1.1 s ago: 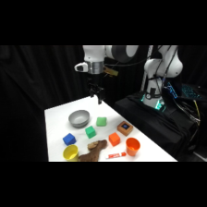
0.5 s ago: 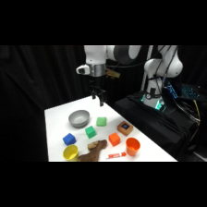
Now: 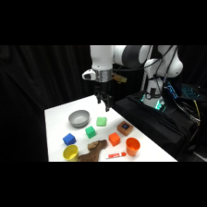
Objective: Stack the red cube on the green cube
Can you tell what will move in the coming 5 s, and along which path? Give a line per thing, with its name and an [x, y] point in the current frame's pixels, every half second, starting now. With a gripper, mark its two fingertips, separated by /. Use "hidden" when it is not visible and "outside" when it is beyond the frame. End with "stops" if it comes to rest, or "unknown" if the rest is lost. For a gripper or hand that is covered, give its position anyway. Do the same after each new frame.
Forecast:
red cube: [114, 139] [114, 139] [114, 139] [114, 139] [114, 139] [114, 139] [114, 139] [114, 139] [114, 139] [113, 135] [108, 126]
gripper: [99, 103]/[107, 111] [105, 111]/[114, 119] [109, 120]/[118, 129] [110, 125]/[119, 134] [111, 129]/[120, 139] [113, 132]/[121, 142] [112, 134]/[119, 144] [112, 136]/[117, 143] [112, 136]/[117, 142] [112, 132]/[116, 138] [107, 124]/[111, 129]

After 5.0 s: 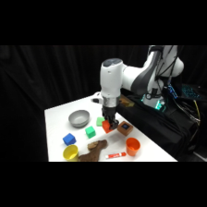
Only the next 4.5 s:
red cube: [108, 126] [98, 120] [91, 118] [88, 122] [88, 124] [89, 126] [90, 127] stops
gripper: [107, 124]/[111, 129] [97, 117]/[100, 122] [91, 116]/[93, 121] [88, 119]/[90, 124] [88, 122]/[90, 127] [89, 124]/[91, 129] [90, 124]/[92, 130] [89, 122]/[93, 131] [87, 119]/[91, 128] [86, 111]/[90, 121]

